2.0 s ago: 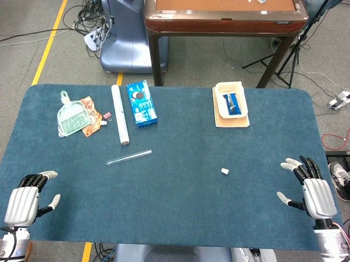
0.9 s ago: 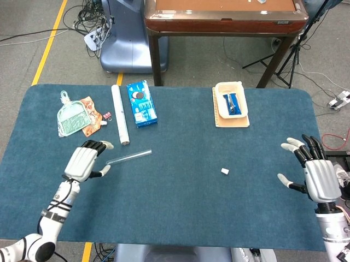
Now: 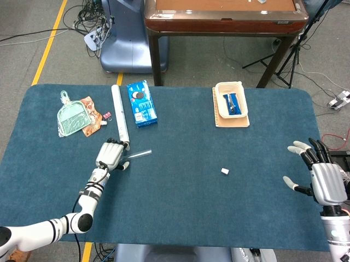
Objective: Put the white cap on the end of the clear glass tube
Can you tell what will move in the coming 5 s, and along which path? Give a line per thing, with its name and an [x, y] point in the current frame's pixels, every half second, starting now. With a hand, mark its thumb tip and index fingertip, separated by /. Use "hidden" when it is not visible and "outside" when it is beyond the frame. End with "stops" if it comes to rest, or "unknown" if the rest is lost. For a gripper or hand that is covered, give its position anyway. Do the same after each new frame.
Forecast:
clear glass tube: [129, 157] [129, 157] [129, 157] [129, 157] [130, 159] [130, 162] [130, 163] [132, 165] [134, 173] [128, 178] [125, 180]
left robot hand: [128, 163]/[129, 149] [134, 157]/[127, 147] [136, 160]/[132, 150] [131, 162]/[132, 151] [139, 163]/[133, 156] [136, 165]/[133, 157] [136, 165]/[133, 159] [140, 168]/[137, 161] [142, 177]/[140, 170] [137, 182]/[135, 174] [134, 184]/[132, 177]
right robot hand: [283, 177]/[288, 148] [285, 178]/[289, 149] [286, 179]/[291, 150] [287, 180]/[292, 151] [288, 181]/[293, 152] [289, 181]/[294, 153] [289, 181]/[294, 153] [279, 185]/[280, 158] [262, 187]/[257, 165] [247, 177]/[239, 152] [235, 173]/[226, 146]

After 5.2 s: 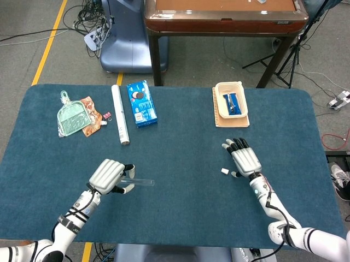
clear glass tube: [125, 181] [124, 181] [123, 182] [124, 182] [125, 183] [124, 183] [124, 183] [124, 183] [124, 178] [131, 170] [142, 166]
small white cap: [225, 171] [223, 170] [220, 168] [219, 168] [219, 168] [219, 168] [219, 168] [219, 167] [212, 163] [198, 161] [189, 163]
left robot hand: [133, 185]/[132, 177] [133, 186]/[131, 178] [132, 186]/[131, 179] [133, 186]/[131, 179] [134, 187]/[132, 179] [133, 187]/[132, 179] [134, 187]/[132, 179] [133, 186]/[132, 179] [133, 181]/[132, 174] [142, 173]/[140, 166] [153, 170]/[151, 163]
right robot hand: [232, 173]/[222, 145] [226, 171]/[216, 143] [223, 168]/[213, 140] [224, 172]/[215, 147] [223, 176]/[217, 160] [220, 173]/[216, 163] [220, 171]/[218, 164] [220, 171]/[218, 164] [213, 166]/[212, 160] [201, 164]/[199, 157] [192, 167]/[190, 159]

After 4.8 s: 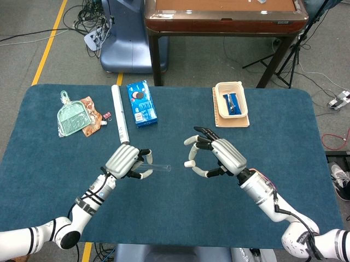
clear glass tube: [141, 166] [144, 166] [146, 166] [147, 166] [148, 166] [149, 166] [149, 165] [149, 164] [149, 165] [145, 172] [151, 176]
small white cap: [190, 164] [187, 163] [182, 161] [181, 162] [180, 162] [178, 162] [177, 162] [178, 164] [178, 162] [172, 171] [176, 177]
left robot hand: [152, 170]/[150, 163] [155, 169]/[153, 162] [157, 169]/[155, 162] [158, 169]/[156, 162] [160, 169]/[157, 162] [161, 169]/[159, 162] [160, 168]/[159, 161] [160, 168]/[158, 161] [157, 169]/[155, 162] [151, 175]/[150, 168] [156, 179]/[155, 172]
right robot hand: [193, 168]/[191, 159] [190, 166]/[188, 158] [185, 165]/[183, 157] [184, 165]/[181, 157] [182, 165]/[180, 157] [180, 165]/[178, 158] [179, 166]/[177, 158] [179, 168]/[178, 160] [181, 172]/[169, 141] [200, 167]/[191, 132] [209, 166]/[202, 131]

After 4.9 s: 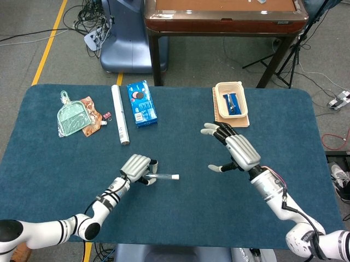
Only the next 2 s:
left robot hand: [156, 179]/[154, 172] [158, 179]/[157, 172] [157, 181]/[159, 171] [139, 170]/[142, 156] [79, 166]/[77, 151]
right robot hand: [208, 166]/[201, 131] [213, 165]/[206, 130] [214, 164]/[208, 129] [237, 164]/[232, 129] [260, 168]/[258, 144]

